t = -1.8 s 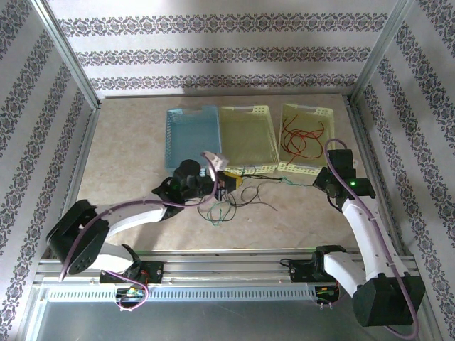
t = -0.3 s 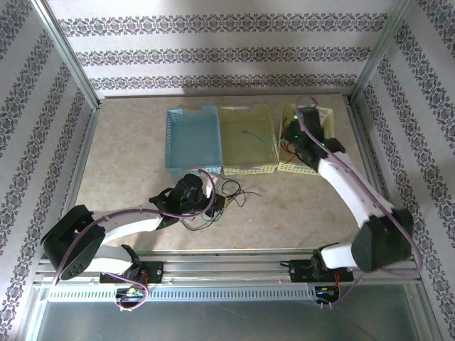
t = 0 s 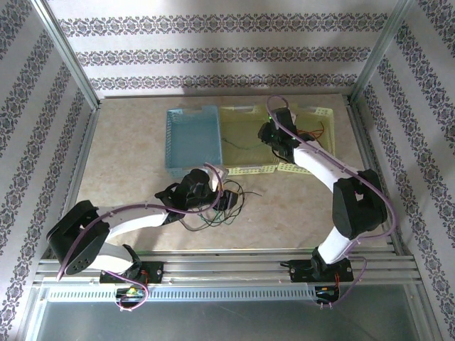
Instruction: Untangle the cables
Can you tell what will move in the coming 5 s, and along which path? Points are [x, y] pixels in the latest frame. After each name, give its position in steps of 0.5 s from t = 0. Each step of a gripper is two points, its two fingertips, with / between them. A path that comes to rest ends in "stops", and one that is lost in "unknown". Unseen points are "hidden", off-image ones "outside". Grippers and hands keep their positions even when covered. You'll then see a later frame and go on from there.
green cable: [246, 146] [247, 158] stops
green cable: [224, 212] [226, 209] [227, 209] [227, 204] [229, 198] [236, 185] [241, 174] [263, 167] [288, 161] [312, 158] [286, 153]
black cable: [228, 202] [230, 204] [230, 204] [230, 203] [231, 203] [234, 201] [234, 199] [236, 198] [237, 197] [233, 197] [233, 199]
black cable: [223, 200] [223, 201] [223, 201] [223, 200] [224, 198] [226, 194] [228, 193] [231, 192] [232, 192] [229, 191] [226, 195]
robot's left gripper: [223, 186]/[237, 195] [198, 185]/[217, 192] [195, 194]/[211, 199] [192, 193]/[209, 197] [198, 190]/[215, 195] [207, 186]/[223, 193] [227, 197]/[239, 206] [235, 201]/[235, 201] [226, 201]/[226, 202] [224, 201]/[224, 201] [222, 185]/[235, 193]
robot's right gripper: [265, 131]/[272, 135] [256, 147]/[269, 149] [227, 196]/[236, 193] [223, 199]/[223, 199] [239, 182]/[239, 182] [247, 171]/[247, 171] [246, 166]/[246, 166] [272, 156]/[272, 156] [314, 156]/[314, 156] [328, 162]/[328, 162] [295, 153]/[295, 153]

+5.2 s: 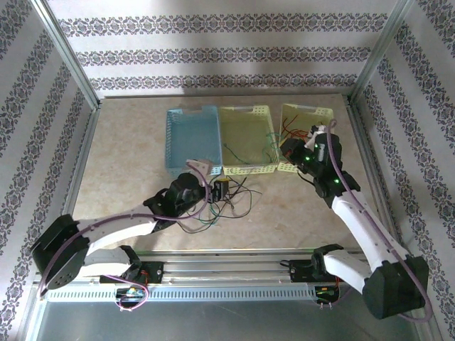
green cable: [272, 146] [257, 143] [251, 144] [244, 145] [237, 146] stops
green cable: [206, 215] [206, 215] [206, 215] [206, 215] [205, 215] [208, 202] [207, 187] [203, 181] [206, 184] [202, 180] [189, 170]
black cable: [233, 199] [233, 199] [233, 199] [233, 199] [233, 199] [233, 198] [233, 197] [234, 196] [236, 197] [240, 196] [247, 195]
black cable: [225, 195] [225, 195] [225, 195] [224, 195] [224, 195] [225, 195] [226, 194] [226, 194] [229, 195] [232, 194] [237, 194]
black cable: [200, 217] [200, 217] [200, 217] [200, 217] [200, 217] [206, 213] [211, 206] [214, 201] [219, 205] [226, 205] [240, 201]
robot's left gripper: [209, 174]/[226, 180] [185, 186]/[204, 190] [186, 195]/[202, 199] [190, 203]/[205, 208] [194, 207]/[203, 210] [201, 206]/[201, 206] [199, 182]/[199, 182] [189, 171]/[189, 171] [197, 178]/[197, 178] [196, 177]/[196, 177] [180, 167]/[180, 167]
robot's right gripper: [282, 143]/[282, 143] [264, 134]/[264, 134] [252, 133]/[259, 139] [221, 186]/[233, 183] [229, 195]/[242, 190] [231, 201]/[239, 197] [241, 207]/[242, 206] [245, 206]/[252, 204] [224, 200]/[235, 193] [227, 196]/[227, 196] [260, 197]/[260, 197]

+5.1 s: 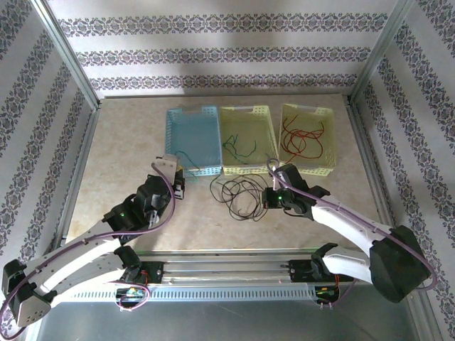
green cable: [186, 168] [216, 156] [247, 144] [242, 144] stops
black cable: [248, 195] [248, 195] [249, 195] [250, 195] [253, 195] [276, 184] [311, 163] [329, 149] [331, 149] hidden [214, 131]
black cable: [238, 194] [238, 194] [238, 194] [238, 194] [240, 195] [244, 195] [245, 195] [244, 195] [235, 198] [231, 199] [231, 199]
black cable: [243, 200] [244, 200] [245, 199] [245, 199] [247, 200] [250, 199] [251, 196] [253, 194] [252, 195] [250, 205] [247, 205]
robot's left gripper: [178, 167]/[178, 167] [191, 154]/[191, 154] [241, 137]/[243, 138] [229, 151]/[246, 160] [236, 181]/[251, 191] [231, 191]/[245, 201] [231, 192]/[244, 201] [229, 192]/[243, 201] [218, 197]/[232, 206] [210, 199]/[227, 210] [174, 166]/[199, 168]
robot's right gripper: [263, 198]/[264, 198] [266, 199]/[273, 200] [273, 190]/[285, 192] [267, 198]/[279, 200] [272, 195]/[272, 195] [297, 161]/[297, 161] [345, 136]/[345, 136] [369, 119]/[369, 119] [367, 106]/[367, 106] [353, 108]/[353, 108] [243, 102]/[243, 102]

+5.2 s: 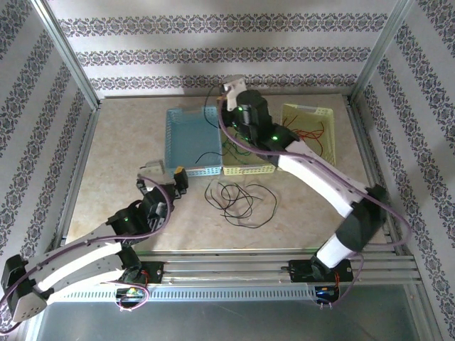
black cable: [214, 131] [193, 147] [189, 151] stops
black cable: [230, 199] [230, 199] [230, 199] [232, 199] [233, 196] [233, 186] [221, 160] [197, 140] [200, 147] stops
robot's left gripper: [154, 172]/[179, 168] [163, 184]/[188, 185] [215, 195]/[233, 208] [242, 201]/[256, 213] [253, 198]/[253, 198] [255, 185]/[255, 185] [238, 161]/[238, 161] [209, 120]/[209, 120] [204, 139]/[223, 145] [215, 193]/[234, 203] [232, 200]/[233, 200]
robot's right gripper: [222, 99]/[222, 99] [202, 131]/[214, 129] [256, 147]/[270, 148] [271, 157]/[285, 159] [272, 160]/[285, 162] [276, 158]/[289, 161] [277, 158]/[291, 160] [277, 158]/[290, 160] [275, 161]/[288, 163] [274, 165]/[287, 167] [280, 162]/[294, 164]

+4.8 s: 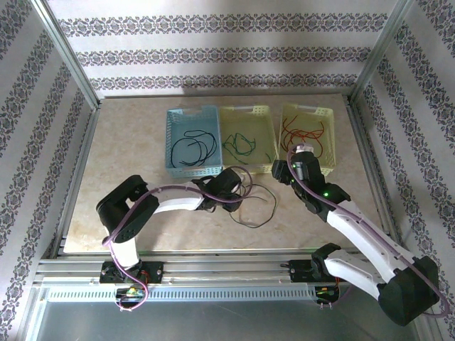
black cable: [247, 205] [243, 193] [222, 165] [198, 141] [197, 148] stops
black cable: [234, 195] [237, 196] [238, 197] [238, 197] [238, 197] [238, 197] [238, 197] [238, 197] [240, 194] [212, 151] [199, 137]
robot's left gripper: [227, 195]/[237, 201] [235, 193]/[235, 193] [225, 157]/[225, 157] [185, 101]/[185, 101] [189, 130]/[189, 130] [189, 129]/[210, 130] [234, 191]/[247, 202] [241, 193]/[250, 201] [246, 200]/[246, 200] [236, 150]/[236, 150] [205, 124]/[205, 124]
robot's right gripper: [278, 163]/[291, 166] [280, 162]/[294, 165] [280, 164]/[294, 167] [280, 165]/[294, 168] [279, 166]/[293, 168] [279, 166]/[292, 169] [283, 165]/[297, 168] [285, 168]/[298, 172] [287, 168]/[300, 172] stops

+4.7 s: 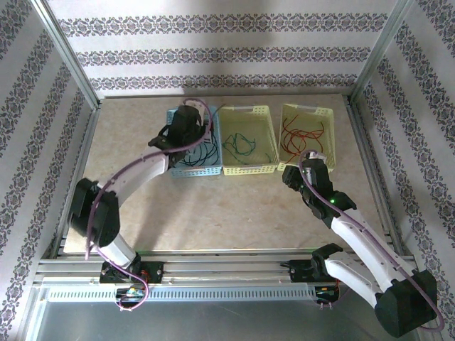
black cable: [201, 134] [198, 139] [196, 143] stops
robot's left gripper: [211, 124]/[211, 124] [203, 123]/[203, 123] [198, 131]/[209, 131] [174, 138]/[192, 136] [116, 176]/[136, 166] [107, 181]/[131, 170] [112, 177]/[137, 169] [115, 174]/[140, 167] [125, 162]/[150, 159] [133, 169]/[157, 169] [132, 160]/[157, 160]
robot's right gripper: [289, 170]/[302, 174] [290, 170]/[303, 174] [295, 172]/[308, 176] [318, 173]/[332, 182] [348, 183]/[358, 196] [336, 170]/[356, 181] [303, 161]/[328, 165] [296, 151]/[320, 151] [291, 154]/[315, 153] stops

